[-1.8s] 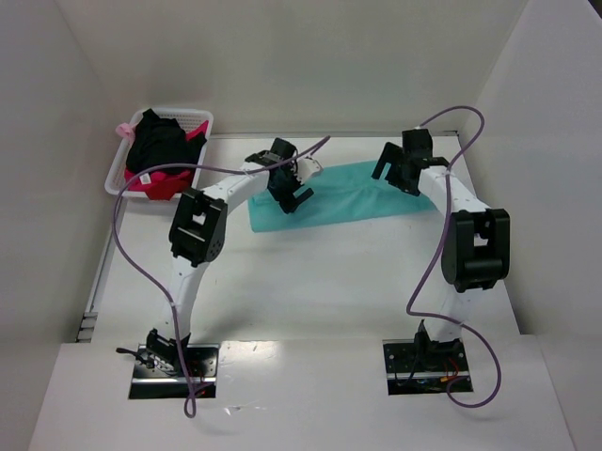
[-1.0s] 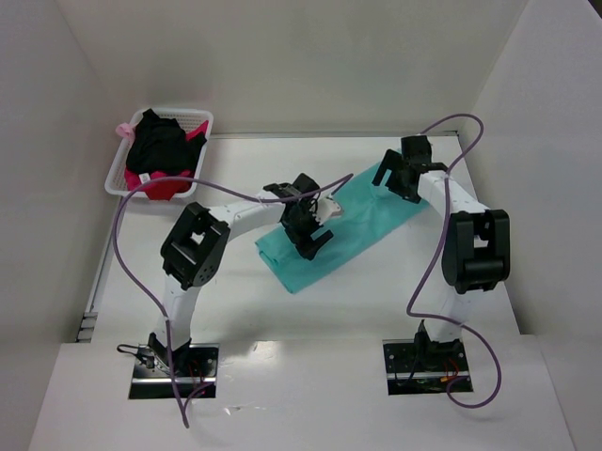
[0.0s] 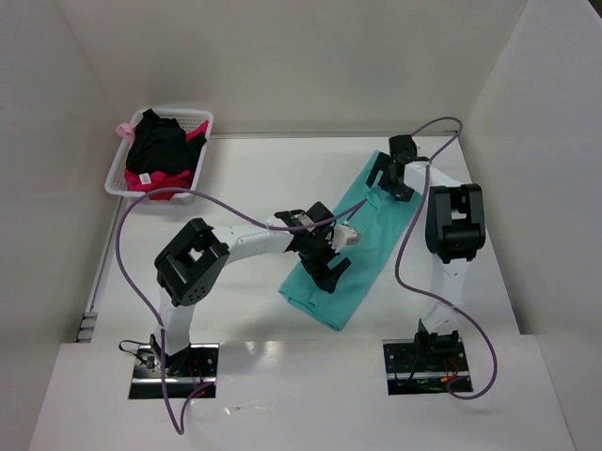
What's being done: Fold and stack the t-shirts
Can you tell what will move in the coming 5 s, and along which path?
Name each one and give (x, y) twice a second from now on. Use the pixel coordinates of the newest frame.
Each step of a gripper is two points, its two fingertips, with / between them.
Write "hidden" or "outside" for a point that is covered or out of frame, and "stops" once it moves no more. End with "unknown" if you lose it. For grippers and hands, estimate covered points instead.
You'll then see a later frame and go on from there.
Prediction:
teal t-shirt: (354, 241) (342, 234) (335, 232) (335, 232) (330, 233) stops
robot's left gripper: (319, 273)/(332, 293) (323, 276)/(335, 297) (325, 277)/(338, 297) (323, 278)/(336, 299) (317, 278)/(331, 298) (307, 258)/(325, 280) (266, 225)/(295, 241) (250, 228)/(280, 241) (249, 227)/(280, 240) (260, 234)/(290, 247) (278, 255)/(307, 264)
robot's right gripper: (371, 187)/(396, 198) (335, 171)/(359, 179) (314, 167)/(338, 173) (319, 168)/(343, 174) (322, 169)/(347, 174) (339, 133)/(366, 141) (346, 167)/(373, 173) (337, 166)/(362, 170) (325, 168)/(349, 171) (322, 166)/(346, 168) (346, 166)/(373, 173)

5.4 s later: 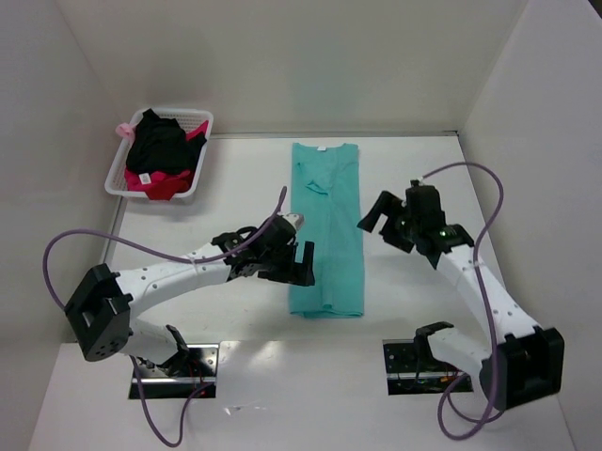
teal t-shirt: (326, 232) (326, 232) (326, 232) (326, 232) (326, 232) (326, 232) (326, 232) (326, 232) (325, 229) (324, 214) (325, 201)
robot's left gripper: (284, 277)/(313, 282) (281, 286)/(310, 288) (278, 289)/(307, 289) (273, 295)/(303, 295) (276, 299)/(304, 297) (281, 306)/(308, 303) (288, 306)/(303, 303) (296, 305)/(296, 305) (293, 302)/(293, 302) (290, 262)/(290, 262) (293, 230)/(293, 230)
robot's right gripper: (359, 224)/(384, 238) (345, 273)/(370, 286) (351, 286)/(374, 300) (354, 299)/(375, 312) (355, 306)/(369, 314) (356, 306)/(366, 313) (358, 307)/(364, 311) (360, 307)/(361, 308) (359, 296)/(359, 296) (357, 251)/(357, 251) (367, 220)/(367, 220)

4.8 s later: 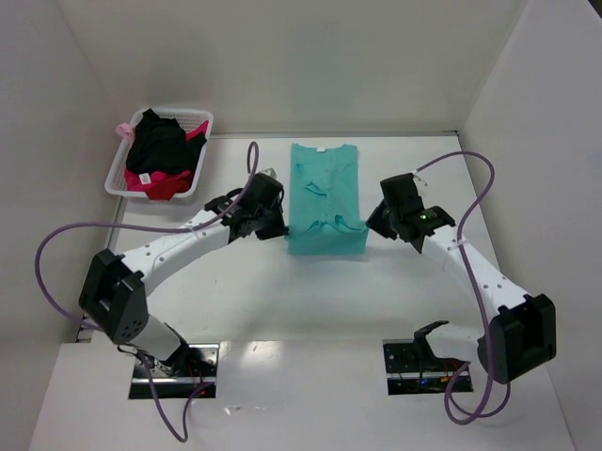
teal t-shirt: (325, 201) (325, 200) (325, 199) (326, 195) (326, 190) stops
robot's left gripper: (286, 233)/(286, 233) (290, 220)/(290, 220) (298, 207)/(298, 207) (292, 191)/(292, 191) (288, 193)/(299, 191) (274, 180)/(297, 178) (303, 201)/(322, 205) (305, 207)/(323, 209) (305, 191)/(322, 192) (297, 183)/(317, 183) (278, 179)/(301, 181)
robot's right gripper: (370, 224)/(370, 224) (361, 208)/(361, 208) (356, 196)/(356, 196) (359, 188)/(359, 188) (359, 185)/(360, 186) (349, 161)/(368, 171) (345, 182)/(345, 182) (339, 194)/(339, 194) (336, 194)/(336, 194) (340, 173)/(341, 173) (355, 164)/(381, 172)

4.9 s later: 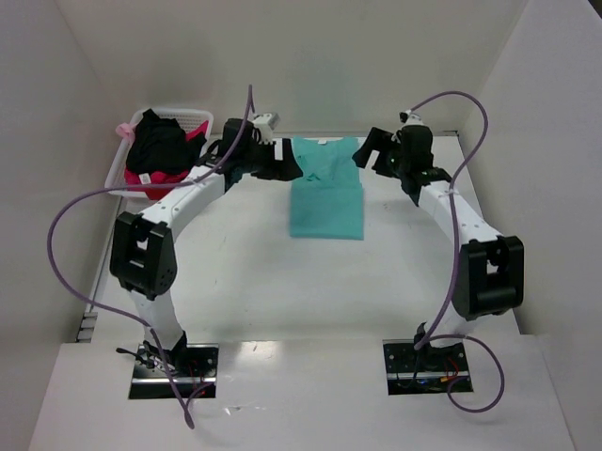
teal t-shirt: (326, 189) (326, 189) (326, 189) (326, 189) (326, 189) (326, 189) (326, 189) (323, 195) (320, 196) (317, 190) (315, 184)
robot's left gripper: (279, 172)/(302, 174) (279, 235)/(303, 236) (283, 237)/(305, 235) (285, 234)/(304, 232) (285, 232)/(302, 229) (289, 232)/(301, 230) (293, 234)/(293, 234) (294, 238)/(294, 238) (286, 226)/(286, 226) (287, 187)/(287, 187) (285, 162)/(285, 162)
robot's right gripper: (354, 157)/(380, 165) (358, 221)/(382, 232) (359, 228)/(374, 234) (356, 231)/(369, 238) (357, 232)/(365, 236) (356, 235)/(358, 235) (358, 235)/(358, 235) (361, 228)/(361, 228) (364, 219)/(364, 219) (356, 182)/(356, 182) (348, 160)/(348, 160)

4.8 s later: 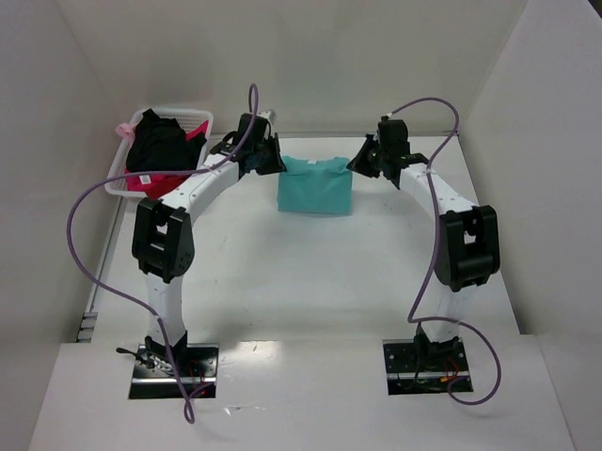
teal t-shirt: (315, 186) (314, 179) (314, 177) (318, 179) (318, 179) (321, 198) (321, 218) (321, 198) stops
robot's left gripper: (286, 169)/(286, 169) (285, 158)/(285, 158) (286, 150)/(286, 150) (284, 175)/(284, 175) (279, 191)/(279, 191) (284, 207)/(284, 207) (293, 194)/(293, 194) (293, 164)/(293, 164) (280, 164)/(297, 162) (281, 165)/(301, 163) (302, 171)/(315, 171)
robot's right gripper: (349, 166)/(349, 166) (348, 158)/(348, 158) (351, 160)/(351, 160) (356, 168)/(356, 168) (352, 191)/(352, 191) (361, 203)/(361, 203) (361, 200)/(361, 200) (364, 175)/(364, 175) (351, 166)/(370, 177) (357, 165)/(372, 172) (350, 174)/(350, 174)

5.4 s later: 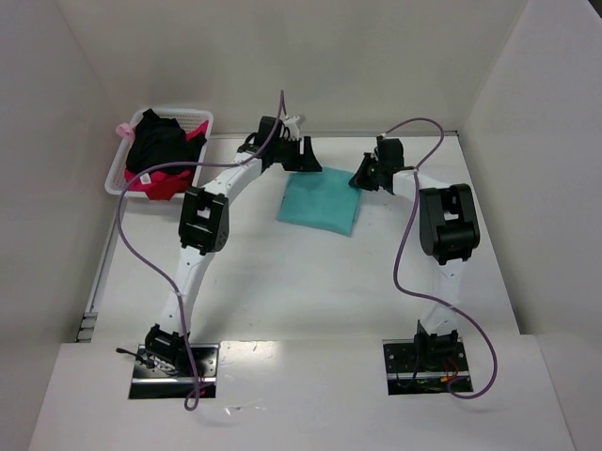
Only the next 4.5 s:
robot's left gripper: (308, 169)/(321, 169) (301, 166)/(314, 165) (287, 157)/(304, 158) (262, 132)/(285, 136) (252, 156)/(277, 160) (247, 152)/(276, 157) (241, 165)/(270, 170) (247, 177)/(274, 183) stops
robot's right gripper: (351, 182)/(351, 182) (364, 186)/(364, 186) (372, 157)/(372, 158) (348, 187)/(348, 187) (355, 198)/(355, 198) (368, 194)/(369, 194) (357, 182)/(381, 193) (349, 199)/(370, 210) (346, 196)/(365, 208) (346, 194)/(365, 206)

